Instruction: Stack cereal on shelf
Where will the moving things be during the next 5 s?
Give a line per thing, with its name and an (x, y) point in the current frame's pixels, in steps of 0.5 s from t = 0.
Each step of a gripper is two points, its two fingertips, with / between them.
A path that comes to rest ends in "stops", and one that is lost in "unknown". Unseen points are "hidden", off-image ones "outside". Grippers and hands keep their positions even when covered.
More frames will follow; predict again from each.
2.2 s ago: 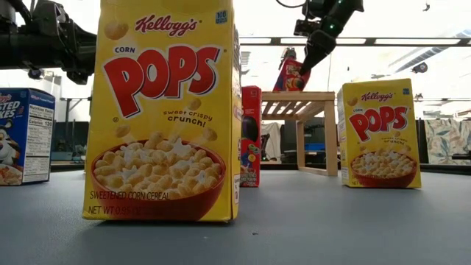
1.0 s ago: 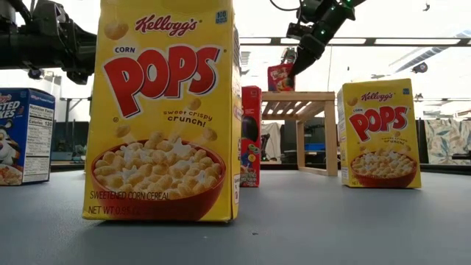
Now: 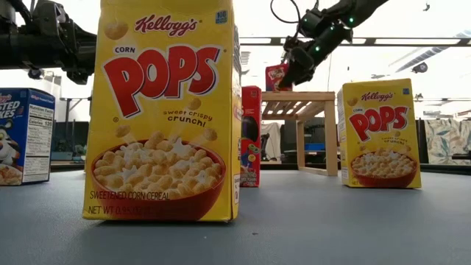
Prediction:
robot's right gripper: (279, 86)/(282, 88) (285, 75)/(287, 79) (288, 81)/(289, 83) (291, 80)/(291, 82) (295, 81)/(294, 84) (294, 81)/(293, 85) (291, 79)/(290, 84) (301, 76)/(300, 81) (316, 51)/(315, 58) (339, 11)/(334, 22) (340, 13)/(333, 27)

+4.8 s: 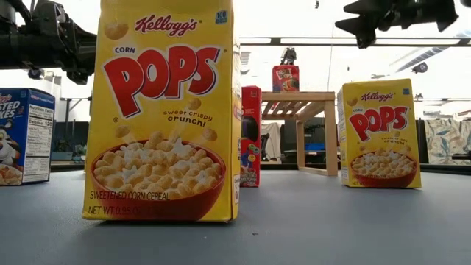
robot's left gripper: (123, 54)/(121, 47) (123, 54)/(121, 47) (123, 54)/(121, 47) (123, 51)/(121, 43) (136, 49)/(135, 42) (193, 44)/(190, 36) (212, 61)/(207, 52) (210, 48)/(206, 35) (216, 59)/(211, 40) (215, 76)/(211, 56) (216, 76)/(212, 58)
robot's right gripper: (343, 9)/(335, 22) (340, 15)/(331, 30) (338, 16)/(328, 31) (332, 16)/(319, 32) (311, 36)/(303, 49) (308, 38)/(300, 51) (313, 34)/(304, 48) stops

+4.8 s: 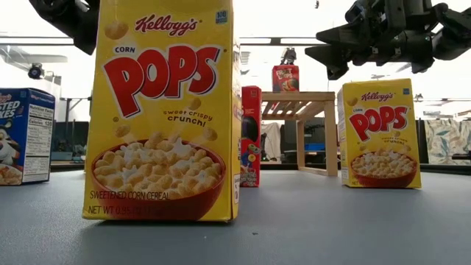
red Froot Loops cereal box: (233, 137) (233, 137) (233, 137) (233, 137) (233, 137) (233, 137) (233, 137) (233, 137) (239, 127) (244, 118) (248, 100)
robot's left gripper: (215, 76)/(211, 58) (215, 76)/(212, 58) (216, 77)/(212, 58) (215, 83)/(211, 64) (226, 84)/(221, 68) (232, 96)/(228, 85) (219, 118)/(214, 109) (217, 125)/(213, 115) (219, 122)/(216, 111) (220, 118)/(218, 113) (237, 85)/(236, 80)
robot's right gripper: (313, 38)/(304, 51) (313, 38)/(304, 51) (313, 38)/(304, 51) (313, 39)/(304, 51) (313, 40)/(304, 53) (313, 41)/(304, 54) (313, 43)/(305, 55) (313, 43)/(305, 56) (313, 43)/(305, 56) (313, 43)/(305, 55) (319, 28)/(309, 43)

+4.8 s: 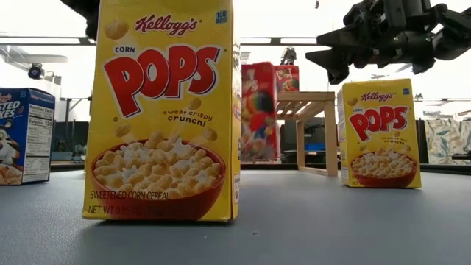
red Froot Loops cereal box: (248, 112) (248, 83) (247, 57) (258, 51) (263, 39) (280, 51) (287, 68) (287, 73) stops
robot's left gripper: (234, 95)/(233, 89) (237, 65)/(236, 59) (238, 47)/(238, 41) (246, 44)/(248, 38) (248, 32)/(250, 26) (270, 43)/(271, 39) (279, 61)/(280, 57) (277, 68)/(278, 64) (276, 76)/(279, 69) (262, 64)/(264, 55) (248, 74)/(249, 66)
robot's right gripper: (314, 40)/(305, 54) (333, 13)/(322, 28) (338, 10)/(326, 25) (338, 11)/(326, 26) (337, 12)/(325, 26) (337, 12)/(325, 26) (338, 17)/(326, 31) (338, 17)/(326, 31) (338, 16)/(326, 31) (338, 16)/(326, 31) (339, 25)/(326, 39)

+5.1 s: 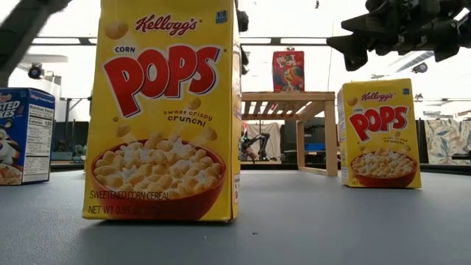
red Froot Loops cereal box: hidden hidden hidden hidden hidden hidden hidden hidden hidden (358, 66) (350, 53)
robot's left gripper: (242, 69)/(243, 60) (216, 29)/(214, 17) (197, 9)/outside (208, 4)/outside (227, 11)/outside outside outside outside outside (186, 2)/outside (186, 2)/outside
robot's right gripper: (339, 27)/(327, 41) (327, 48)/(322, 59) (344, 48)/(345, 55) (367, 87)/(368, 88) (372, 104)/(373, 102) (366, 112)/(367, 112) (365, 129)/(366, 129) (367, 127)/(368, 127) (372, 97)/(374, 98) (359, 53)/(360, 58) (353, 36)/(353, 43)

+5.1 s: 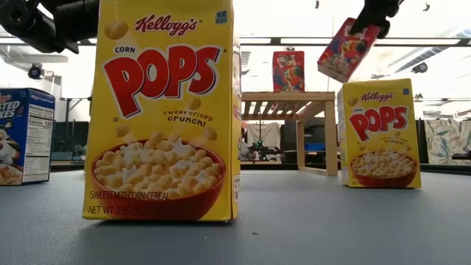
red Froot Loops cereal box: (348, 50) (333, 43) (322, 40) (310, 46) (298, 59) (297, 63) stops
robot's right gripper: (349, 33)/(349, 40) (334, 24)/(333, 32) (326, 24)/(326, 33) (308, 21)/(305, 29) (298, 44)/(296, 49) (297, 48)/(295, 53) (297, 49)/(295, 53) (297, 52)/(295, 55) (297, 50)/(295, 54) stops

